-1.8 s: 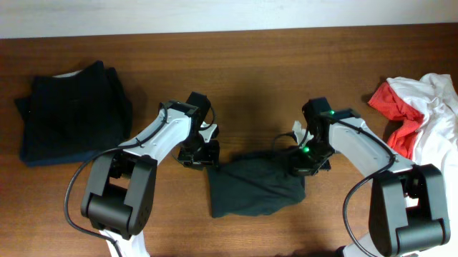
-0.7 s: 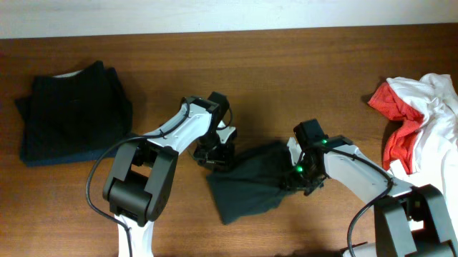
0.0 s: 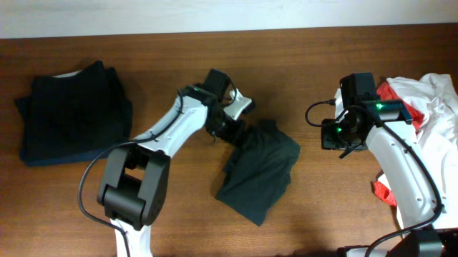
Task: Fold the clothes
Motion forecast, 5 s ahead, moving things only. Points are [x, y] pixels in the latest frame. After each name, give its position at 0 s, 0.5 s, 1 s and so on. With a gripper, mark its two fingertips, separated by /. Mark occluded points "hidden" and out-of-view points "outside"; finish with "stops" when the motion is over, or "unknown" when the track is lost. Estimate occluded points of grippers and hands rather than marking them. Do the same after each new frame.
dark folded garment: [258, 171] [252, 166] [144, 112] [101, 93] [79, 99] [81, 111] [74, 114] [77, 114] stops
robot's left gripper: [236, 134]/[258, 144] [247, 146]/[247, 146] [131, 83]/[132, 83] [83, 79]/[84, 78] [46, 89]/[51, 87] [69, 101]/[91, 87] [69, 131]/[83, 111] [82, 98]/[103, 87] [113, 114]/[131, 103] [123, 92]/[146, 89] [124, 163]/[159, 156]
robot's right gripper: [324, 141]/[341, 142] [324, 144]/[341, 145] [324, 145]/[341, 146] [324, 145]/[341, 146] [324, 145]/[341, 146] [324, 146]/[342, 147] [325, 149]/[342, 150] [325, 149]/[342, 150] [325, 149]/[342, 150] [313, 146]/[344, 148] [318, 166]/[353, 170]

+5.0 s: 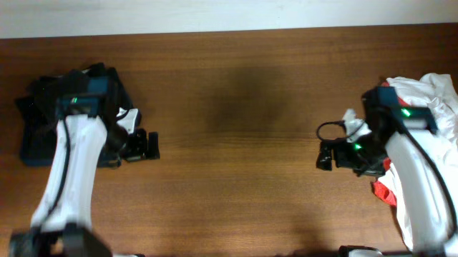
robot's left gripper: [124, 163]/[159, 156] [97, 185]/[142, 183] [97, 186]/[141, 183] [97, 186]/[142, 183] [97, 186]/[142, 183] [97, 186]/[142, 183] [97, 186]/[142, 183] [97, 186]/[142, 183] [114, 181]/[154, 180] [120, 162]/[159, 164] [120, 162]/[159, 164]
robot's right gripper: [318, 166]/[353, 170] [343, 173]/[387, 172] [343, 173]/[387, 173] [319, 162]/[361, 151] [315, 154]/[355, 145] [309, 161]/[346, 151] stops

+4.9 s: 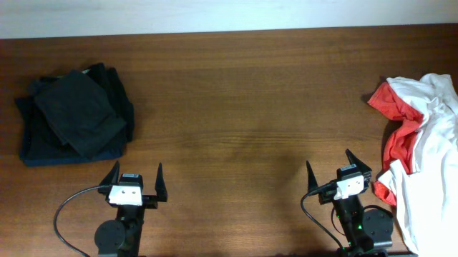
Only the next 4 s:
robot's right gripper: [308, 162]/[345, 151] [319, 157]/[357, 152] [330, 154]/[369, 155] stops

